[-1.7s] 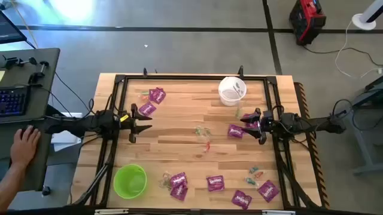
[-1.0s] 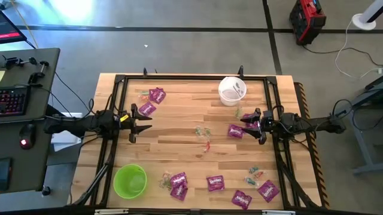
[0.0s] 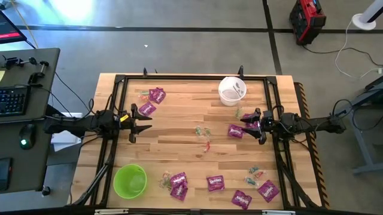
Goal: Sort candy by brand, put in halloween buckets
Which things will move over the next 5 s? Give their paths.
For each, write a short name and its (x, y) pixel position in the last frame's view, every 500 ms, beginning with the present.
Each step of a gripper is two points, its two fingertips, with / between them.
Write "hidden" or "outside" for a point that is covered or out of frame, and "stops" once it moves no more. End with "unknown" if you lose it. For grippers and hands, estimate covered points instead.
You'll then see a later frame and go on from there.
teal wrapped candy: (254, 170) (254, 170) (254, 170) (254, 170) (254, 170) (254, 170) (254, 170) (254, 170) (254, 170) (254, 170) (241, 151)
robot's right gripper: (241, 129)/(240, 121) (241, 129)/(240, 121) (241, 128)/(240, 120) (270, 105)/(263, 100) (240, 110)/(239, 107) (241, 151)/(247, 147) (255, 167)/(265, 165) (251, 167)/(260, 167) (254, 166)/(262, 166) (259, 168)/(259, 168) (249, 157)/(249, 157)

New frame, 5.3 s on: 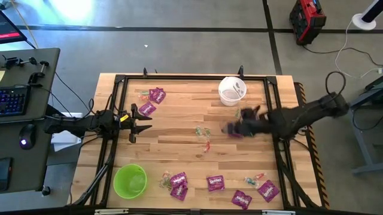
teal wrapped candy: (223, 127) hidden hidden hidden (230, 96) (230, 96) (230, 96) hidden (230, 96) stops
green wrapped candy: (199, 130) (199, 130) (199, 130) (199, 130) hidden hidden hidden (211, 99) hidden (227, 94) (227, 94)
robot's left gripper: (152, 120)/(152, 126) (152, 120)/(152, 126) (152, 120)/(152, 126) (152, 120)/(152, 126) (152, 120)/(152, 126) (152, 120)/(152, 126) (152, 120)/(152, 126) (152, 120)/(152, 126) (152, 120)/(152, 126) (152, 120)/(152, 126) (138, 109)/(135, 115)
robot's right gripper: (231, 126)/(231, 126) (240, 87)/(240, 87) (236, 86)/(240, 85) (207, 94)/(213, 91) (200, 130)/(205, 124) (195, 134)/(201, 128) (197, 133)/(200, 130) (214, 98)/(214, 98) (230, 88)/(231, 88) (223, 87)/(230, 83) (208, 65)/(212, 62)

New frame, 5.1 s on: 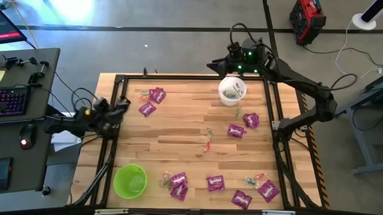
orange wrapped candy: (144, 97) (144, 97) hidden hidden hidden hidden hidden hidden hidden (224, 89) (231, 92)
robot's left gripper: (128, 105)/(124, 110) (146, 92)/(146, 93) (146, 105)/(148, 106) (141, 98)/(144, 99) (140, 98)/(146, 101) (141, 97)/(146, 100) (143, 99)/(143, 99) (153, 95)/(153, 95) (198, 97)/(198, 97) (227, 85)/(227, 85) (226, 85)/(229, 88)
robot's right gripper: (207, 65)/(212, 62) (206, 66)/(211, 64) (207, 70)/(210, 65) (208, 74)/(212, 69) (208, 75)/(212, 69) (208, 75)/(213, 70) (207, 79)/(211, 73) (213, 72)/(217, 66) (219, 62)/(223, 56) stops

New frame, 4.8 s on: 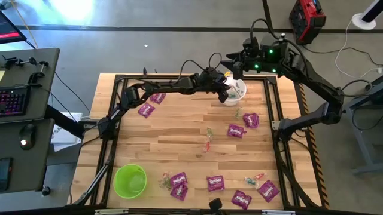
robot's left gripper: (228, 86)/(229, 88) (220, 83)/(224, 89) (180, 82)/(184, 86) (171, 128)/(170, 136) (166, 157)/(163, 165) (166, 170)/(168, 178) (166, 173)/(169, 180) (168, 172)/(170, 177) (167, 169)/(169, 174) (164, 169)/(168, 178) (163, 177)/(167, 185)
robot's right gripper: (221, 62)/(226, 57) (221, 61)/(227, 55) (222, 64)/(228, 58) (222, 72)/(228, 66) (224, 77)/(230, 71) (224, 83)/(230, 76) stops

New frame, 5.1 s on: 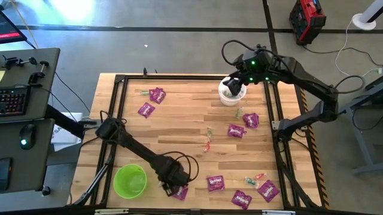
green wrapped candy: (164, 182) hidden hidden (190, 157) (208, 114) (236, 88) (234, 92) stops
robot's left gripper: (162, 177)/(166, 185) (166, 179)/(166, 179) (191, 159)/(191, 160) (192, 156)/(192, 156) (211, 111)/(211, 111) (235, 85)/(235, 85) (231, 83)/(233, 88) (209, 86)/(211, 93) (197, 118)/(197, 125) (211, 121)/(207, 128) (210, 127)/(206, 133)
robot's right gripper: (223, 83)/(229, 77) (222, 84)/(228, 77) (231, 82)/(237, 76) (236, 81)/(241, 76) (233, 74)/(238, 69) (232, 67)/(238, 61) (233, 64)/(240, 59) (233, 64)/(240, 59) (236, 71)/(244, 69) (230, 74)/(238, 71) (229, 75)/(237, 71)

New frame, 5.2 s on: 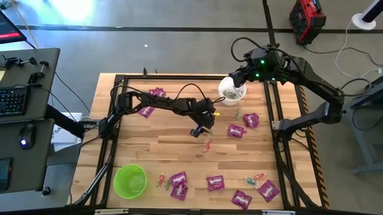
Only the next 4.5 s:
green wrapped candy: (209, 132) (209, 132) (210, 133) (210, 131) (210, 130) (210, 128) (205, 116) (203, 100) (215, 97) (226, 94)
robot's left gripper: (213, 125)/(209, 132) (210, 130)/(207, 133) (207, 130)/(207, 130) (207, 120)/(205, 124) (212, 124)/(207, 130) (211, 126)/(208, 131) (207, 115)/(207, 115) (189, 103)/(189, 103) (192, 99)/(192, 99) (221, 92)/(221, 92)

